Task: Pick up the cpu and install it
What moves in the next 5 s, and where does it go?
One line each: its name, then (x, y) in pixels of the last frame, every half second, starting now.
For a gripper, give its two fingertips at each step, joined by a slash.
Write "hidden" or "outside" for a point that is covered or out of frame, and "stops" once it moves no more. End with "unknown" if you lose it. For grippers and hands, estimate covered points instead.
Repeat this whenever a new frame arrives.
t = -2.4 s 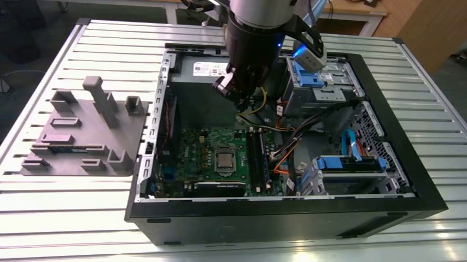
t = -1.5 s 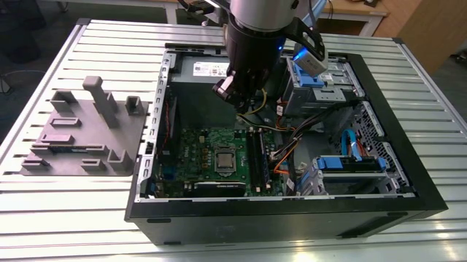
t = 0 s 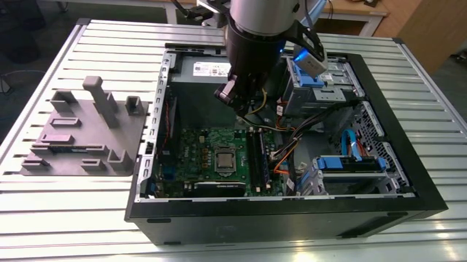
gripper: (242, 115)/(242, 115) (246, 118)/(246, 118) (249, 120)/(249, 120) (248, 122)/(248, 122) (247, 125)/(247, 125) (247, 127)/(247, 127) (247, 127)/(247, 128) (246, 129)/(246, 129) (245, 132)/(245, 132) (245, 134)/(245, 134) (245, 136)/(245, 136)

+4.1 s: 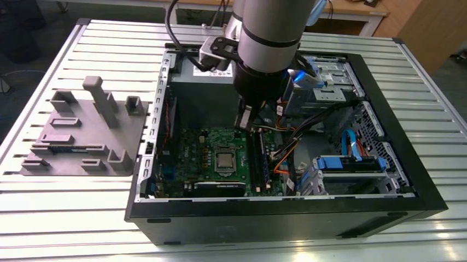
gripper: (245, 132)/(245, 132) (245, 134)/(245, 134) (245, 136)/(244, 136) (244, 138)/(244, 138) (244, 140)/(244, 140) (244, 141)/(244, 141) (244, 141)/(244, 141) (244, 144)/(244, 144) (244, 147)/(244, 147) stops

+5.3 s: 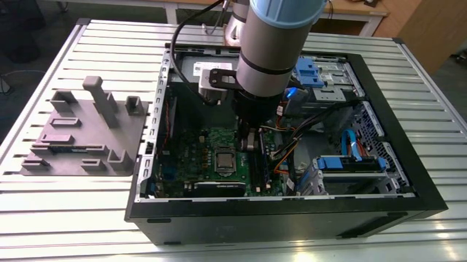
gripper: (243, 151)/(243, 151) (243, 153)/(243, 153) (243, 156)/(243, 156) (243, 157)/(243, 157) (243, 158)/(243, 158) (243, 160)/(243, 160) (243, 162)/(243, 162) (243, 164)/(243, 164) stops

